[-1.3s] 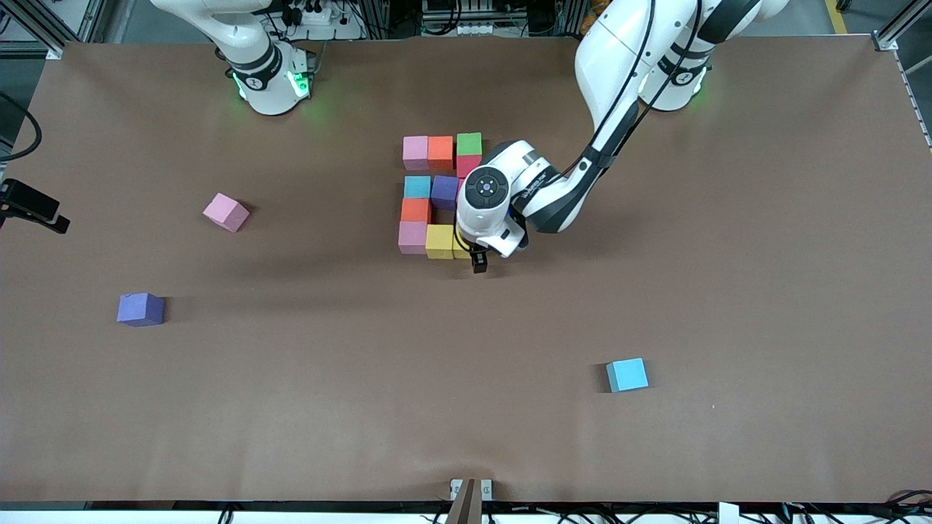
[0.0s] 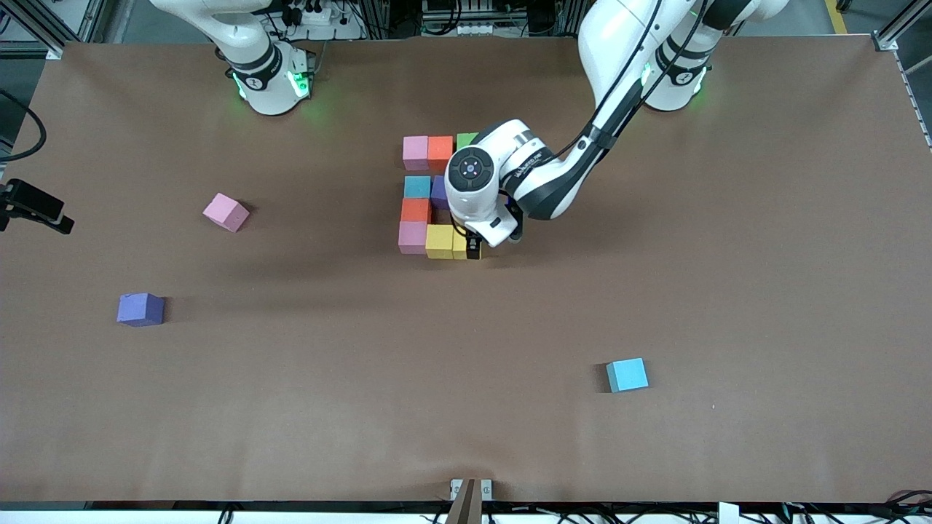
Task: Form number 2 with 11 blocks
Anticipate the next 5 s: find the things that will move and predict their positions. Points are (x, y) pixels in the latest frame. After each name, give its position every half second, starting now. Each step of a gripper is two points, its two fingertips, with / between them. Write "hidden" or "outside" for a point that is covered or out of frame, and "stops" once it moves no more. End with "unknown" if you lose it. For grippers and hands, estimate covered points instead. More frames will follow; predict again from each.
robot's left gripper: (474, 249)/(475, 212) (496, 263)/(503, 225) (560, 286)/(569, 245) (610, 274)/(627, 233) (623, 238)/(648, 200) (643, 217)/(680, 187) (693, 218)/(738, 199) (718, 199)/(770, 187) (749, 173)/(807, 163) (767, 165)/(829, 161) (771, 164)/(834, 160)

